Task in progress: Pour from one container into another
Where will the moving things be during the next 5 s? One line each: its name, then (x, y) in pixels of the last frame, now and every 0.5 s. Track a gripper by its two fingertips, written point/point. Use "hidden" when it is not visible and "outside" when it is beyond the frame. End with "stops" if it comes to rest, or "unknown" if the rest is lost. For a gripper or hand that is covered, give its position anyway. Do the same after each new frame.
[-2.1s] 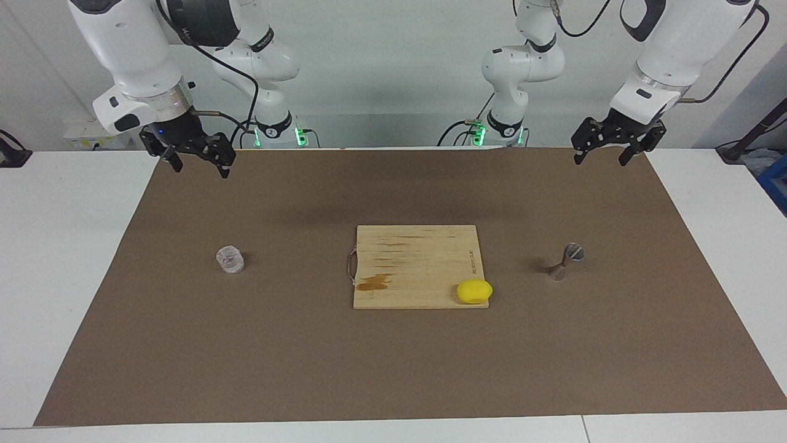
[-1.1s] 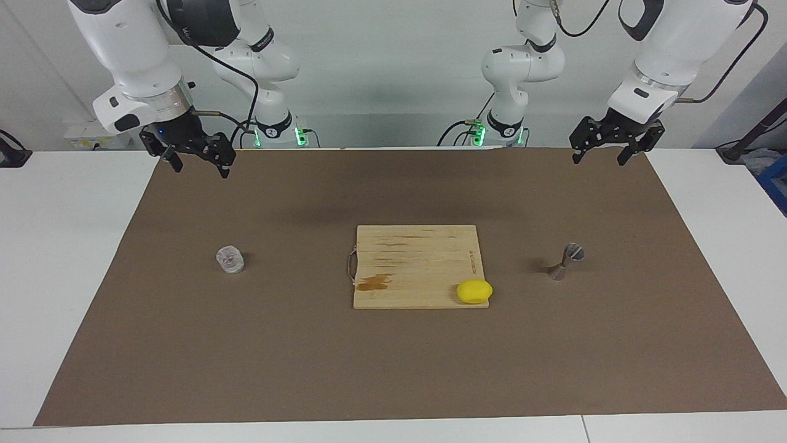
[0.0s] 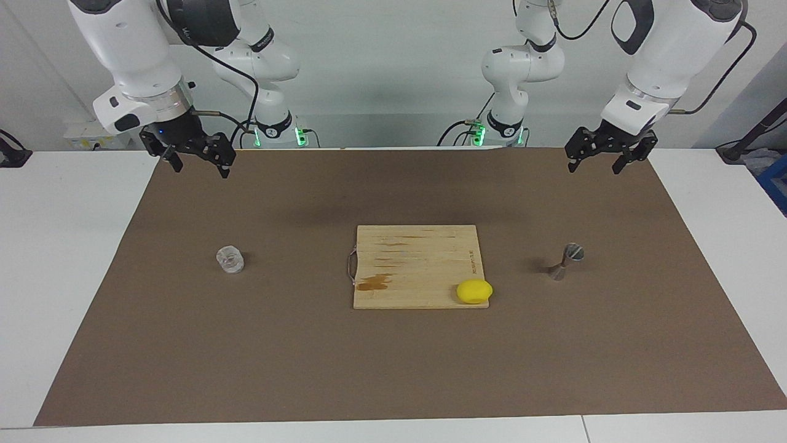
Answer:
robot's left gripper: (574, 169)/(615, 170) (572, 179)/(607, 173) (588, 208)/(600, 185) (605, 233)/(593, 203) (609, 239)/(585, 211) (599, 246)/(575, 218) (594, 259)/(569, 231) (591, 264)/(565, 237) (588, 267)/(562, 240) stops

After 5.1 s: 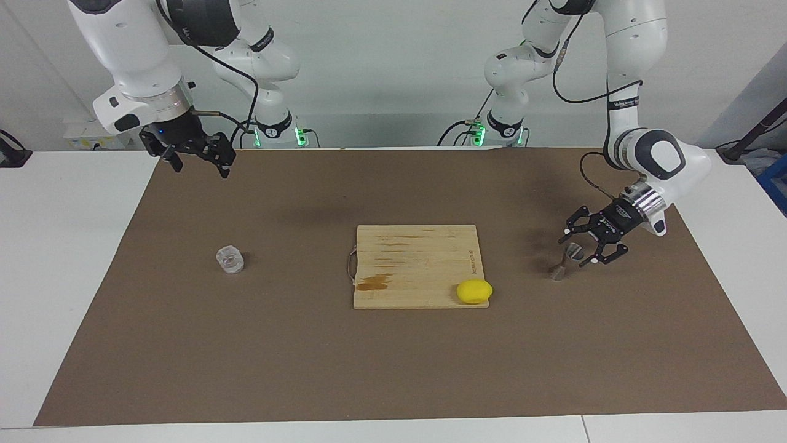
metal jigger: (567, 261) (567, 261) (544, 257) (516, 252) (471, 254) (416, 257) (400, 260) (391, 262) (384, 260) stops
robot's left gripper: (583, 266)/(562, 245) (578, 263)/(564, 249) (575, 260)/(561, 244) (537, 252)/(527, 234) (471, 260)/(462, 241) (418, 261)/(408, 243) (400, 266)/(389, 250) (387, 263)/(377, 247) (384, 262)/(375, 246) (385, 264)/(375, 248) (393, 268)/(375, 239)
robot's right gripper: (181, 169)/(225, 174) (181, 169)/(225, 174) (181, 169)/(225, 174) (181, 169)/(225, 174) (181, 169)/(224, 174) (181, 169)/(224, 174) (181, 169)/(224, 174) (181, 169)/(224, 174) (180, 169)/(223, 175) (177, 168)/(217, 178) (175, 178)/(208, 196)

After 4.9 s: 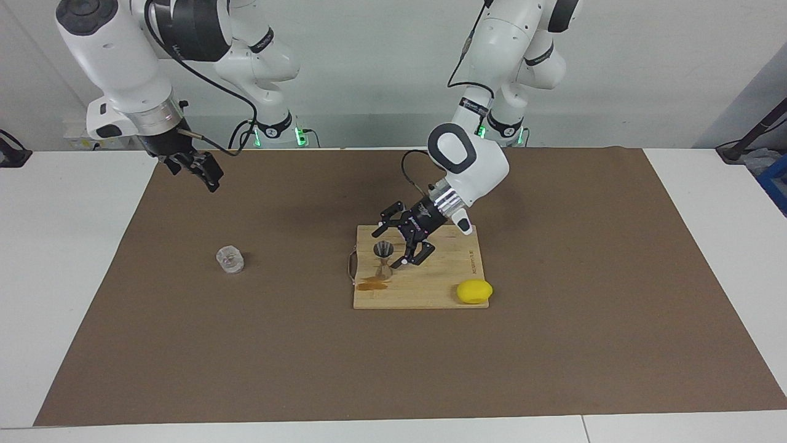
small clear glass: (230, 258) (230, 258) (230, 258) (230, 258) (230, 258) (230, 258) (230, 258) (230, 258) (230, 258) (233, 256) (256, 254)
robot's left gripper: (394, 268)/(375, 240) (386, 261)/(369, 230) (410, 253)/(397, 220) (468, 242)/(466, 214) (499, 232)/(510, 210) (525, 227)/(556, 221) (574, 203)/(614, 205) (592, 188)/(635, 191) (582, 174)/(623, 174) (592, 169)/(633, 169) (591, 162)/(632, 163)
robot's right gripper: (178, 172)/(214, 188) (177, 196)/(197, 220) (185, 232)/(194, 259) (193, 246)/(195, 275) (204, 248)/(204, 277) (218, 244)/(219, 273) (226, 244)/(226, 272) (232, 248)/(230, 276) (237, 252)/(235, 275) (241, 254)/(238, 270) (263, 250)/(260, 267)

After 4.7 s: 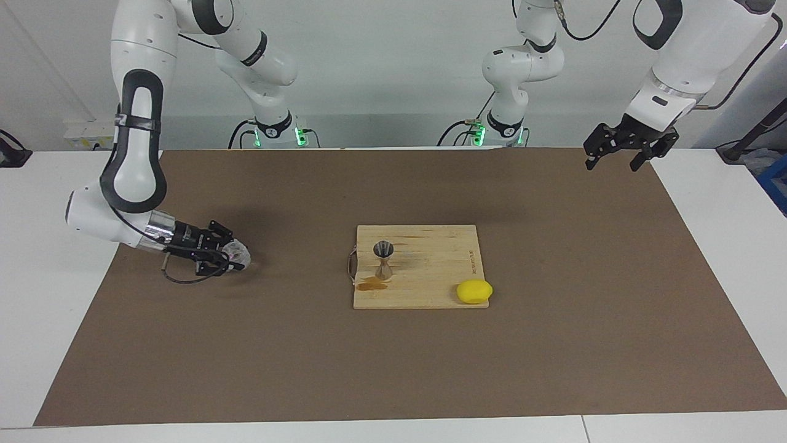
small clear glass: (237, 255) (273, 254) (302, 255) (340, 254) (361, 254) stops
robot's left gripper: (592, 167)/(633, 167) (589, 162)/(630, 163) (588, 162)/(629, 163) (588, 162)/(628, 163) (586, 161)/(627, 163) (574, 164)/(616, 166) stops
robot's right gripper: (246, 252)/(243, 268) (282, 250)/(279, 268) (320, 253)/(317, 272) (347, 255)/(345, 274) (366, 251)/(368, 268) (367, 251)/(372, 267) (368, 250)/(376, 265) (363, 252)/(372, 266) stops

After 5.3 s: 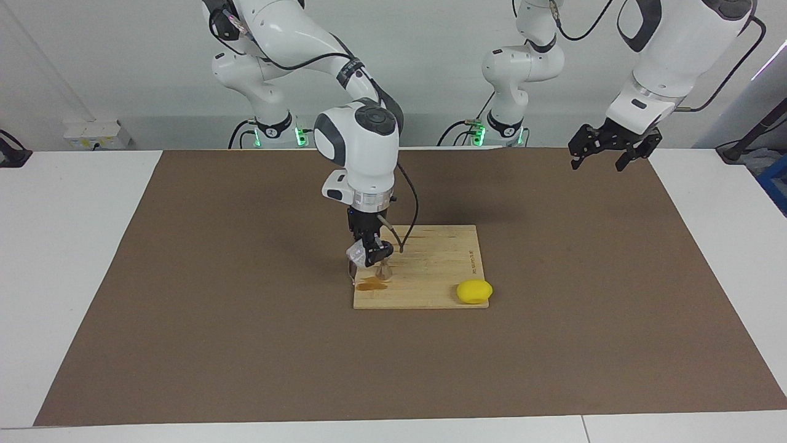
small clear glass: (360, 252) (360, 250) (351, 255) (314, 261) (266, 267) (245, 267) stops
robot's right gripper: (360, 250)/(369, 264) (361, 246)/(369, 261) (352, 250)/(359, 265) (317, 261)/(321, 278) (267, 265)/(268, 281) (251, 264)/(251, 279) (253, 259)/(252, 281) (228, 245)/(229, 271) (208, 230)/(228, 249) (216, 221)/(250, 232) (194, 196)/(232, 207)

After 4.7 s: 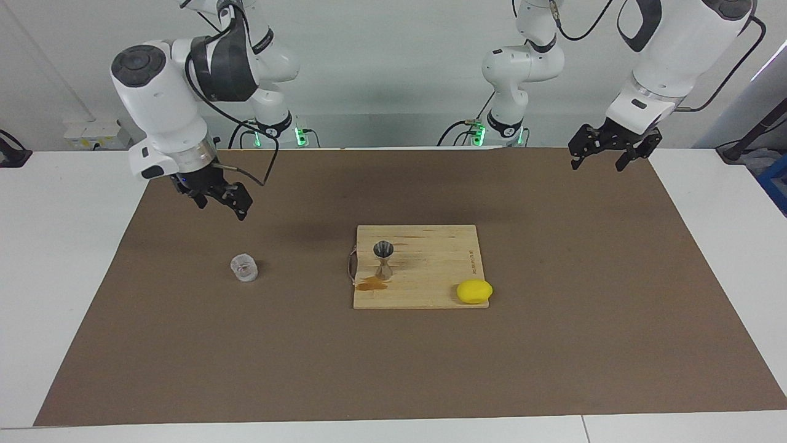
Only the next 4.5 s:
robot's right gripper: (205, 206)/(242, 217) (186, 196)/(227, 205) (181, 187)/(223, 195) (176, 171)/(219, 180) (177, 171)/(220, 180) (176, 167)/(219, 174) (181, 164)/(225, 171) (183, 166)/(227, 173) (187, 167)/(230, 173) unknown

